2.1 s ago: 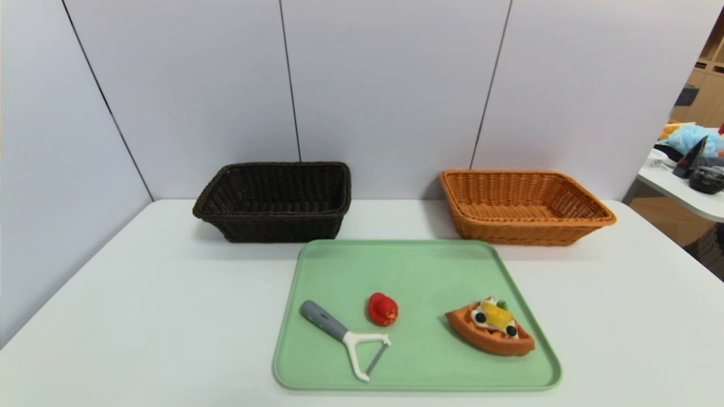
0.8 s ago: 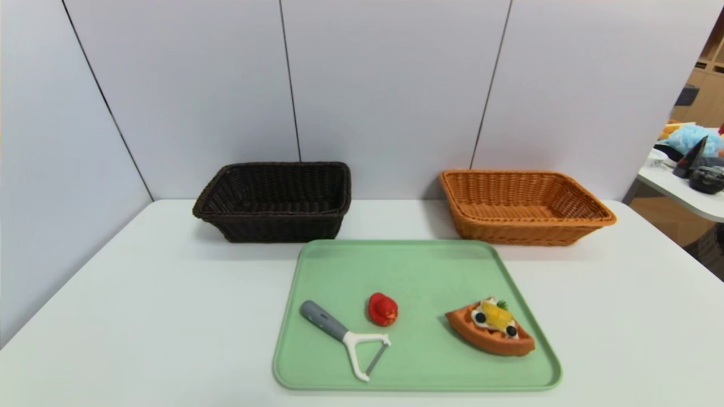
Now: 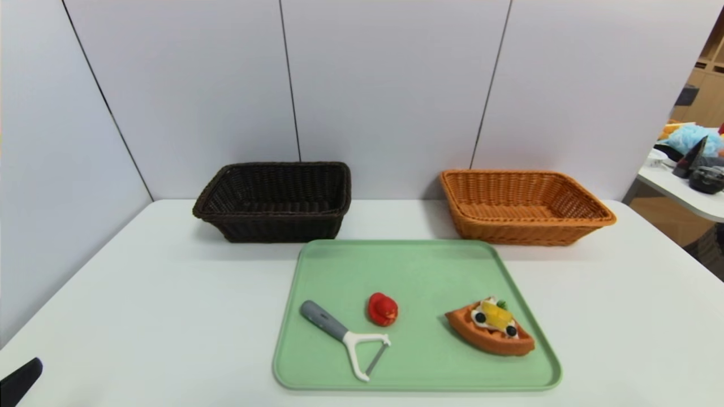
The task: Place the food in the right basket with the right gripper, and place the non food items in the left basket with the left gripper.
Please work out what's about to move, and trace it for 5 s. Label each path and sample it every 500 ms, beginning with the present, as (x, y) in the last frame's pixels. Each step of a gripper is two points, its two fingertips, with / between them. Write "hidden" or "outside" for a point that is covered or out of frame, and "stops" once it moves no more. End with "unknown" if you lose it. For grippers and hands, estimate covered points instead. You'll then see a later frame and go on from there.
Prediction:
robot's left gripper: outside/(23, 355) (11, 300)/(93, 291) (77, 298)/(147, 290) (115, 296)/(179, 296) (139, 287)/(199, 291) (173, 287)/(228, 297) (221, 293)/(257, 315) (226, 292)/(258, 323) stops
robot's right gripper: outside (659, 299)/(723, 280) (602, 305)/(656, 284) (547, 297)/(586, 272) (497, 304)/(532, 272) (477, 310)/(516, 274) (479, 315)/(520, 279) (478, 323)/(518, 287) (471, 336)/(509, 299) (470, 336)/(503, 304) (478, 327)/(498, 308)

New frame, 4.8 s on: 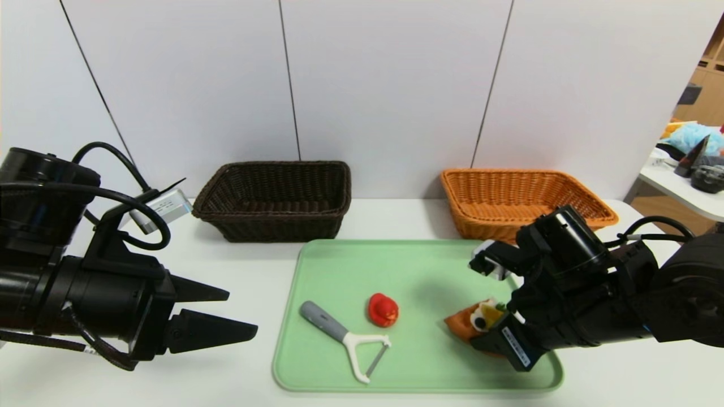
toy waffle slice with fruit: (485, 328) (480, 298) (497, 227) (500, 208) (504, 190) (505, 187) (505, 196) (506, 203) stops
robot's left gripper: (226, 288)/(258, 319) (225, 288)/(256, 319) (224, 290)/(256, 322) (225, 290)/(256, 322) (225, 290)/(256, 323) (225, 288)/(256, 320) (225, 289)/(256, 321) (225, 288)/(256, 321) (221, 286)/(252, 320) (211, 281)/(243, 315) (208, 276)/(241, 303)
robot's right gripper: (477, 329)/(499, 308) (471, 301)/(491, 284) (480, 226)/(504, 216) (496, 174)/(522, 168) (495, 168)/(519, 163) (497, 181)/(520, 176) (495, 186)/(528, 179) (491, 180)/(533, 172) (501, 173)/(548, 164) (520, 178)/(572, 169) (522, 247)/(564, 224)

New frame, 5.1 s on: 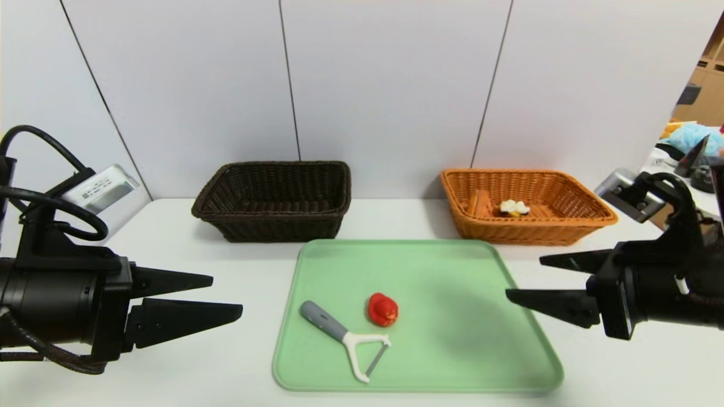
robot's left gripper: (209, 272)/(242, 297) (229, 258)/(261, 287) (286, 251)/(319, 284) (271, 276)/(327, 292) (272, 290)/(344, 289) (291, 298)/(361, 281) (292, 300)/(355, 273) (281, 308)/(343, 280) (289, 314)/(349, 288) (291, 314)/(348, 286) (298, 308)/(352, 277)
robot's right gripper: (516, 273)/(554, 243) (502, 337)/(534, 290) (516, 339)/(548, 292) (520, 339)/(552, 292) (521, 345)/(552, 297) (521, 346)/(552, 298) (520, 348)/(551, 300) (517, 349)/(548, 301) (513, 347)/(545, 300) stops

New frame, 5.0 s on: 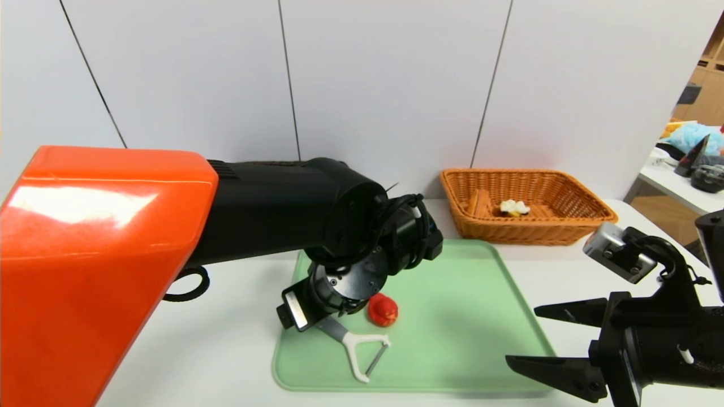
robot's left gripper: (298, 308)/(352, 277) (309, 315)/(361, 279) (306, 319)/(356, 281) (304, 322)/(351, 282) (302, 325)/(349, 285) (303, 327)/(350, 288) (306, 331)/(353, 293) (306, 332)/(354, 294) (307, 334)/(353, 298) (327, 320)/(338, 312) (327, 315)/(334, 309)

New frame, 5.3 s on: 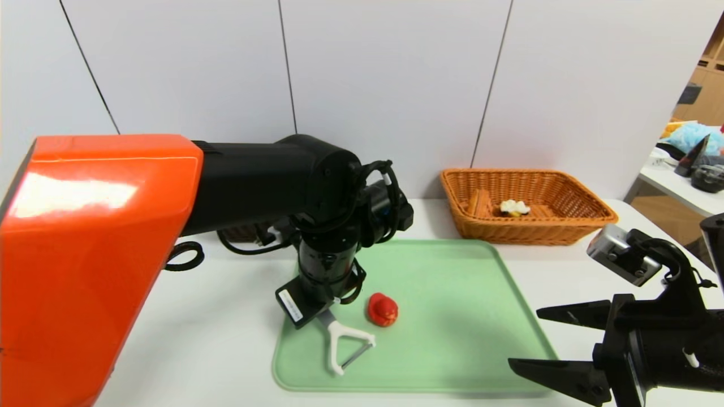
grey and white peeler: (336, 328) (311, 290) (285, 253) (269, 226) (254, 200) (258, 188) (264, 179) (271, 181) (279, 186) (284, 189) (289, 198)
robot's left gripper: (321, 304)/(328, 298) (302, 271)/(310, 266) (276, 225)/(285, 222) (269, 191)/(278, 190) (265, 165)/(273, 167) (261, 149)/(267, 154) (277, 160)/(280, 166) (283, 166)/(285, 172) (293, 178)/(295, 183) stops
robot's right gripper: (515, 347)/(546, 301) (522, 353)/(553, 304) (526, 357)/(556, 306) (527, 356)/(558, 307) (528, 362)/(559, 311) (530, 360)/(561, 311) (534, 363)/(567, 316) (538, 365)/(571, 319) stops

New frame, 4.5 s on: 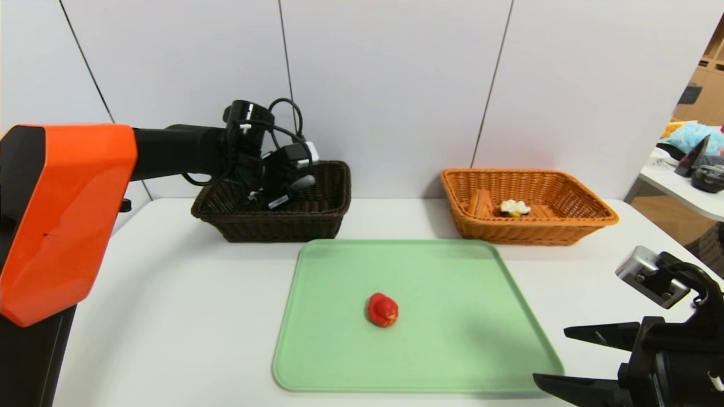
grey and white peeler: (284, 189) (289, 199) (292, 205) (292, 205) (292, 205) (292, 205) hidden hidden hidden hidden hidden
robot's left gripper: (294, 181)/(296, 187) (295, 178)/(299, 184) (290, 163)/(305, 187) (276, 133)/(311, 149) (253, 157)/(302, 152) (257, 226)/(315, 214) (301, 277)/(367, 272) (338, 289)/(404, 287) (349, 296)/(412, 294) (350, 300)/(410, 299) (343, 292)/(403, 296)
robot's right gripper: (540, 362)/(574, 319) (540, 362)/(574, 319) (540, 362)/(574, 319) (541, 360)/(575, 317) (548, 361)/(582, 315) (554, 363)/(588, 316) (559, 368)/(592, 320) stops

